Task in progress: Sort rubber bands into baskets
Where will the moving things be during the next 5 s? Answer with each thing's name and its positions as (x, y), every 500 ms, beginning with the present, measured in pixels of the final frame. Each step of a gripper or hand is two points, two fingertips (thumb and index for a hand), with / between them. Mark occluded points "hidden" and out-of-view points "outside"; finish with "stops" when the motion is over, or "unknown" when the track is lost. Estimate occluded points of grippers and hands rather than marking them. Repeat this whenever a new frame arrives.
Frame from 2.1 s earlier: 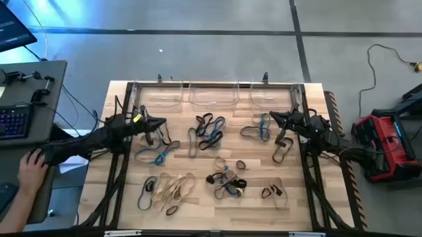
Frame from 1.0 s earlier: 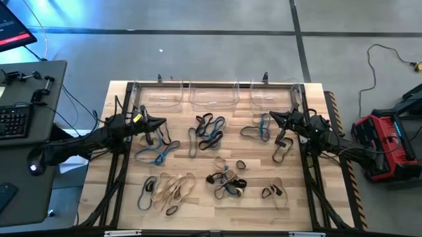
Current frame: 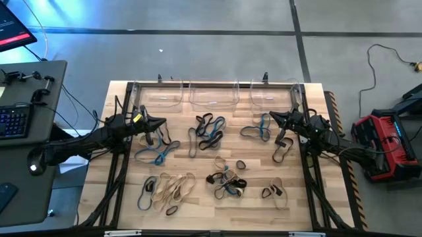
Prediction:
robot's left gripper: (166, 120)/(166, 120) (166, 120)/(166, 120) (165, 127)/(165, 127) (171, 132)/(171, 132) (180, 132)/(180, 132) (188, 134)/(188, 134) (194, 131)/(194, 131) (192, 149)/(192, 149) (188, 162)/(188, 165) (191, 168)/(190, 172) (191, 170)/(190, 173)

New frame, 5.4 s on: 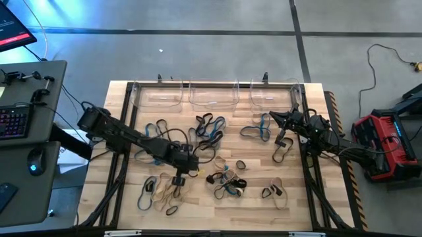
tan rubber band: (185, 187) (193, 155) (200, 123) (208, 92) (212, 91) (215, 90) (216, 93) (216, 96) stops
small black rubber band: (177, 192) (180, 190) (183, 187) (187, 185) stops
robot's left gripper: (192, 168)/(192, 168) (207, 129)/(207, 129) (206, 92)/(206, 92) (208, 83)/(208, 83) (210, 76)/(210, 76) (215, 82)/(215, 82) (217, 85)/(217, 85) (216, 92)/(216, 92) (215, 91)/(215, 93) (218, 88)/(218, 91) (223, 83)/(223, 83)

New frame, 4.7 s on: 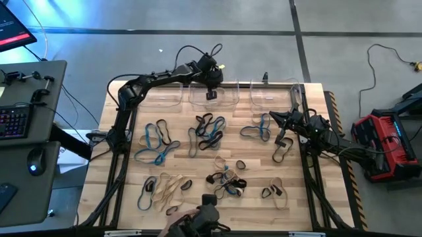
hand on the left: (192, 222)/(198, 210) outside (185, 236)/(189, 232) outside outside outside outside outside outside outside outside
robot's left gripper: (221, 85)/(221, 85) (221, 84)/(221, 84) (215, 93)/(215, 93) (215, 115)/(215, 115) (214, 131)/(214, 131) (208, 140)/(208, 140) (206, 145)/(206, 147) (205, 146)/(204, 151) stops

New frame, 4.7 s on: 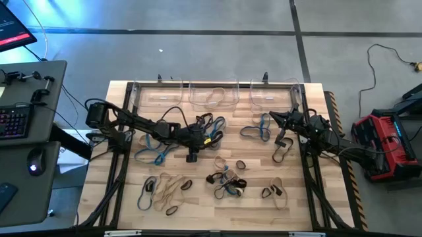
black rubber band: (211, 140) (209, 136) (207, 131) hidden hidden (163, 86) (163, 89) (163, 94) (162, 98) stops
robot's left gripper: (205, 144)/(205, 149) (207, 149)/(206, 151) (209, 129)/(209, 129) (188, 87)/(188, 87) (166, 79)/(166, 79) (160, 88)/(160, 88) (152, 91)/(152, 91) (165, 96)/(165, 96) (164, 94)/(167, 97) (170, 91)/(172, 94) (185, 101)/(185, 101)

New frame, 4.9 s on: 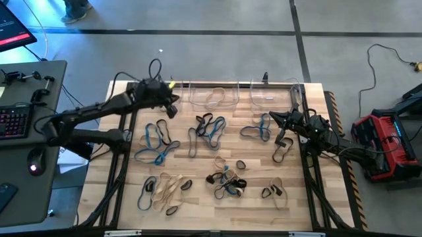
robot's left gripper: (181, 98)/(181, 98) (192, 116)/(192, 116) (192, 125)/(192, 125) (190, 123)/(190, 123) stops
robot's right gripper: (269, 113)/(269, 113) (269, 113)/(269, 113) (269, 113)/(269, 113) (268, 115)/(268, 115) (266, 117)/(266, 117) (254, 125)/(254, 124) (235, 134)/(237, 129) (219, 145)/(220, 139) (214, 148)/(217, 143) (219, 144)/(220, 142) (218, 140)/(218, 140)

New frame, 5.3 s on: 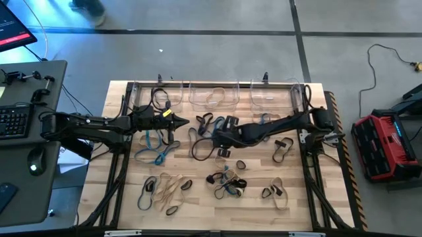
blue-gray rubber band: (212, 138) (215, 135) (229, 122) (258, 93) (261, 89) (262, 90) (261, 93) (261, 94) stops
robot's right gripper: (221, 134)/(221, 134) (223, 122)/(223, 122) (248, 95)/(248, 95) (280, 78)/(280, 78) (275, 85)/(275, 85) (271, 83)/(271, 83) (265, 85)/(265, 85) (272, 87)/(272, 87) (275, 92)/(275, 92) (279, 93)/(282, 91) (260, 89)/(260, 89)

